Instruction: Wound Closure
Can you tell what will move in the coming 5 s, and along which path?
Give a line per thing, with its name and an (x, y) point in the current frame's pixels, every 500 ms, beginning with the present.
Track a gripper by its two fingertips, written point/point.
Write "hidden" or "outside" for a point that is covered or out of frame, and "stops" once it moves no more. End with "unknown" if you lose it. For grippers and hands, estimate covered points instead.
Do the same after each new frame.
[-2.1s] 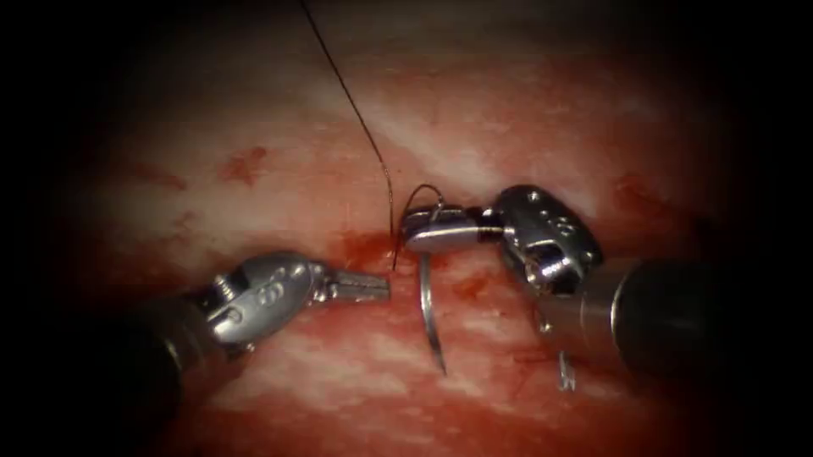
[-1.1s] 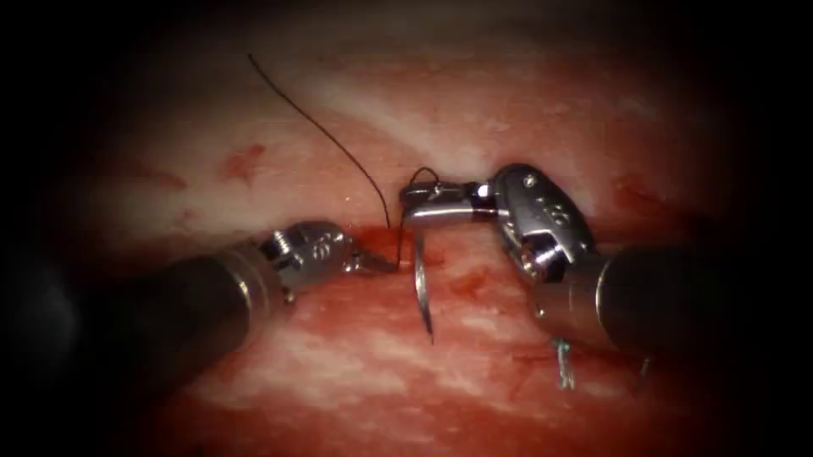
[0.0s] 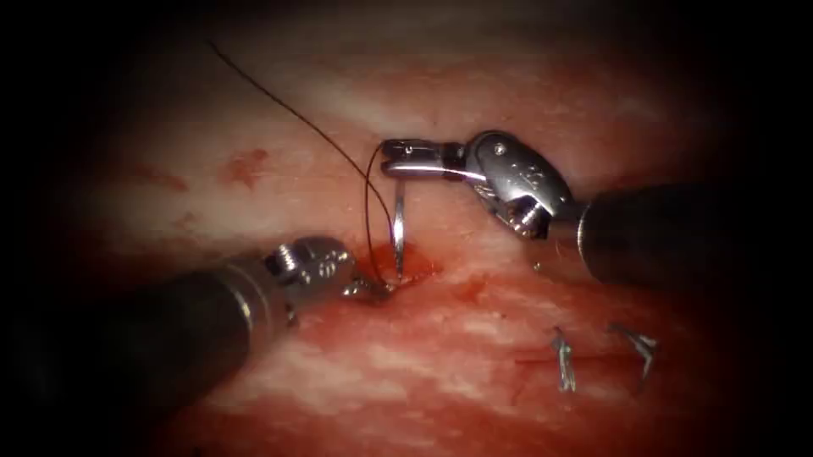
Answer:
curved suture needle: (399, 218) (398, 238) (397, 256) (393, 261) (394, 245) (393, 234) (391, 226) (392, 225) (394, 232) (398, 239) (397, 266)
black suture thread: (343, 163) (342, 185) (330, 202) (316, 188) (319, 164) (323, 150) (331, 140) (338, 136) (341, 139) (343, 139) (345, 145)
left gripper: (390, 292)/(386, 298) (389, 304)/(386, 313) (389, 320)/(387, 331) (400, 344)/(398, 357) (404, 335)/(401, 347) stops
right gripper: (382, 149)/(382, 168) (383, 170)/(381, 189) (382, 194)/(380, 214) (377, 206)/(376, 226) (376, 186)/(376, 206) (373, 172)/(373, 193) (370, 160)/(368, 181) (367, 159)/(365, 178) (367, 168)/(366, 186) (374, 180)/(372, 195) (375, 231)/(372, 241)

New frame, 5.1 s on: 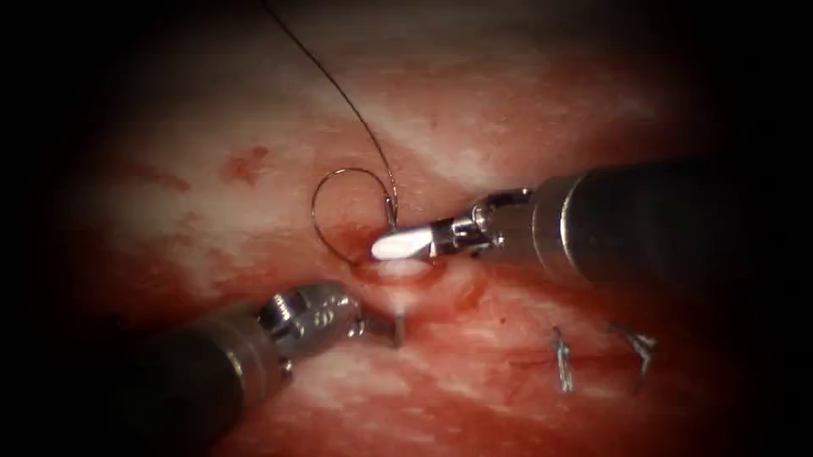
curved suture needle: (396, 272) (399, 273) (398, 270) (398, 266) (398, 263) (411, 284) (395, 321) (358, 344) (340, 348) (333, 330) (316, 305)
black suture thread: (346, 146) (343, 142) (338, 146) (333, 151) (328, 155) (329, 157) (347, 150) (351, 155) (363, 216) (370, 206) (370, 206)
left gripper: (403, 331)/(400, 343) (391, 321)/(387, 331) (404, 311)/(401, 326) (416, 302)/(415, 321) (428, 292)/(429, 316) (433, 305)/(433, 326) (413, 346)/(408, 368) (377, 374)/(367, 401) (362, 378)/(352, 406) (356, 358)/(348, 385) (339, 330)/(333, 356)
right gripper: (375, 242)/(372, 251) (382, 196)/(401, 226) (398, 198)/(417, 237) (414, 201)/(433, 248) (429, 203)/(448, 259) (427, 205)/(446, 261) (426, 215)/(443, 271) (420, 232)/(431, 287) (408, 258)/(408, 268) (397, 261)/(398, 272) (392, 263)/(394, 275)

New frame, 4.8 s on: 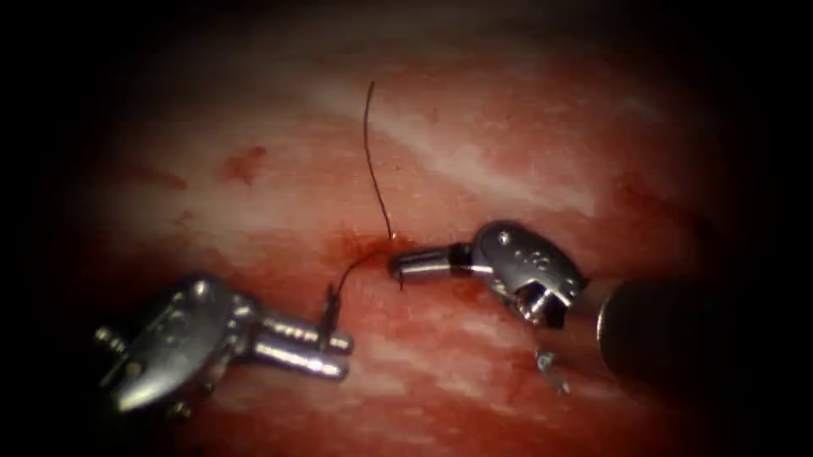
curved suture needle: (329, 319) (296, 284) (278, 278) (268, 272) (257, 262) (252, 260) (251, 261) (254, 261) (257, 262) (260, 264) (268, 265)
black suture thread: (373, 201) (366, 213) (362, 197) (356, 191) (350, 185) (351, 182) (360, 182) (370, 193) (364, 217) (353, 244) (354, 257)
left gripper: (352, 345)/(346, 372) (320, 307)/(315, 333) (300, 308)/(296, 339) (291, 311)/(288, 341) (284, 303)/(281, 333) (281, 305)/(279, 335) (280, 310)/(278, 341) (280, 310)/(278, 341) (278, 310)/(277, 342) (274, 312)/(273, 344) (271, 315)/(270, 346)
right gripper: (390, 263)/(393, 274) (394, 264)/(395, 275) (406, 245)/(414, 298) (402, 250)/(411, 307) (395, 254)/(402, 313) (374, 265)/(378, 303) (365, 282)/(366, 296) (373, 307)/(375, 320) (366, 344)/(368, 357) (353, 376)/(356, 388) (345, 389)/(348, 403)

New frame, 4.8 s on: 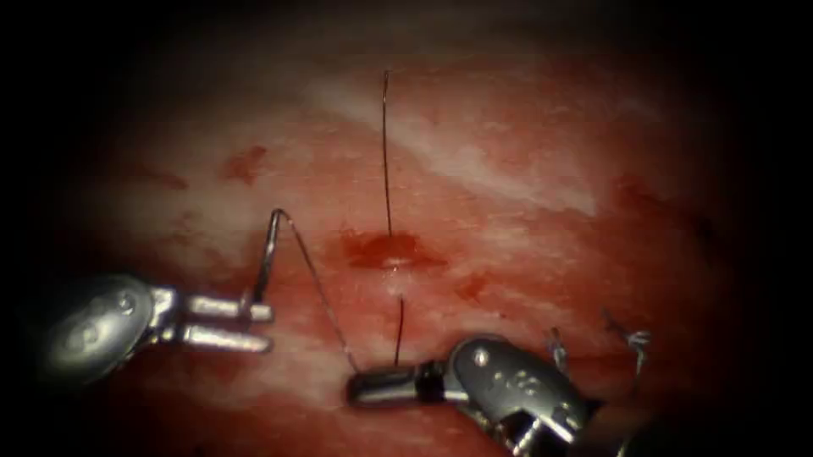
curved suture needle: (266, 264) (272, 267) (249, 255) (224, 212) (208, 244) (263, 130) (272, 121) (276, 117) (280, 116) (284, 115) (283, 156)
black suture thread: (353, 251) (354, 267) (340, 264) (323, 241) (335, 264) (312, 221) (316, 215) (320, 213) (330, 212) (341, 210) (356, 218)
left gripper: (272, 314)/(271, 345) (271, 316)/(269, 348) (255, 303)/(253, 335) (231, 251)/(229, 279) (231, 253)/(226, 284) (139, 200)/(130, 311) (186, 172)/(189, 218) (217, 127)/(222, 173) (232, 126)/(236, 158) (248, 125)/(250, 143) (262, 162)/(262, 175)
right gripper: (348, 383)/(351, 396) (340, 399)/(343, 413) (348, 372)/(367, 448) (386, 344)/(404, 418) (390, 338)/(405, 413) (392, 335)/(406, 410) (393, 336)/(407, 410) (394, 336)/(408, 410) (393, 336)/(407, 410) (393, 336)/(406, 410) (422, 301)/(429, 345)

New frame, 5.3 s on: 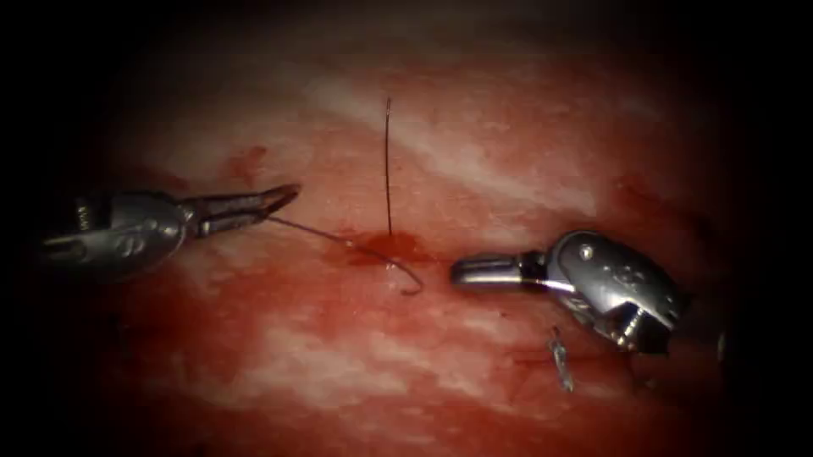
curved suture needle: (280, 198) (315, 192) (322, 191) (299, 206) (290, 222) (294, 226) (295, 196) (317, 144) (329, 135) (325, 149) (330, 169)
black suture thread: (367, 226) (385, 218) (389, 209) (383, 212) (379, 214) (381, 217) (382, 220) (379, 221) (381, 228) (388, 237) (401, 242)
left gripper: (269, 199)/(269, 213) (322, 192)/(321, 206) (357, 205)/(358, 217) (343, 243)/(345, 253) (308, 259)/(311, 271) (313, 263)/(316, 277) (324, 216)/(328, 232) (348, 159)/(351, 175) (367, 156)/(369, 172) (370, 182)/(373, 198) (375, 213)/(379, 225)
right gripper: (452, 267)/(453, 279) (383, 224)/(383, 238) (341, 227)/(341, 241) (331, 205)/(327, 236) (339, 179)/(327, 241) (343, 177)/(328, 237) (343, 190)/(327, 247) (336, 201)/(322, 259) (329, 211)/(317, 272) (336, 221)/(325, 276) (357, 220)/(345, 262)

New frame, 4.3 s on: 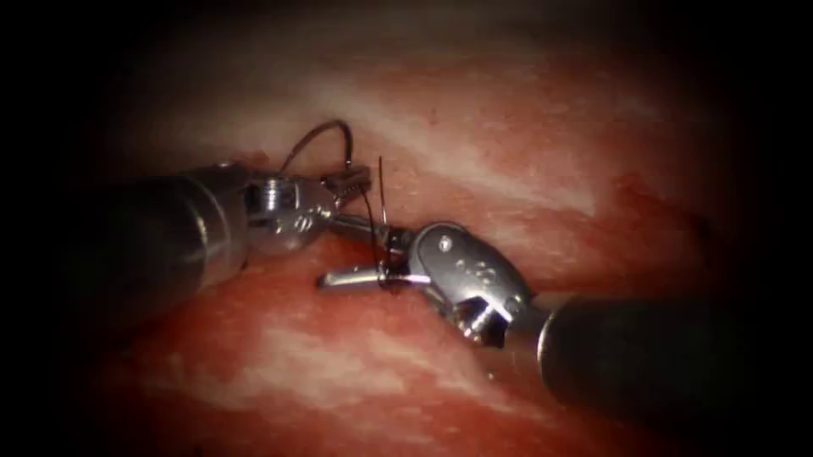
curved suture needle: (323, 141) (328, 161) (333, 182) (336, 196) (331, 189) (329, 190) (325, 192) (320, 196) (306, 183) (288, 160) (271, 128)
black suture thread: (382, 235) (396, 240) (410, 246) (420, 248) (418, 242) (415, 246) (415, 255) (415, 260) (402, 246) (380, 221) (362, 196)
left gripper: (368, 170)/(371, 187) (373, 200)/(376, 214) (377, 231)/(382, 242) (380, 255)/(385, 264) (374, 253)/(378, 263) (370, 253)/(375, 264) (363, 257)/(368, 267) (356, 258)/(360, 269) (342, 211)/(345, 223) (323, 132)/(326, 144) (307, 69)/(310, 81)
right gripper: (328, 221)/(318, 282) (349, 220)/(337, 267) (369, 220)/(357, 253) (387, 217)/(371, 241) (388, 207)/(364, 239) (384, 214)/(356, 245) (384, 226)/(358, 252) (386, 233)/(376, 247) (389, 249)/(386, 258) (393, 270)/(390, 279) (396, 290)/(394, 299)

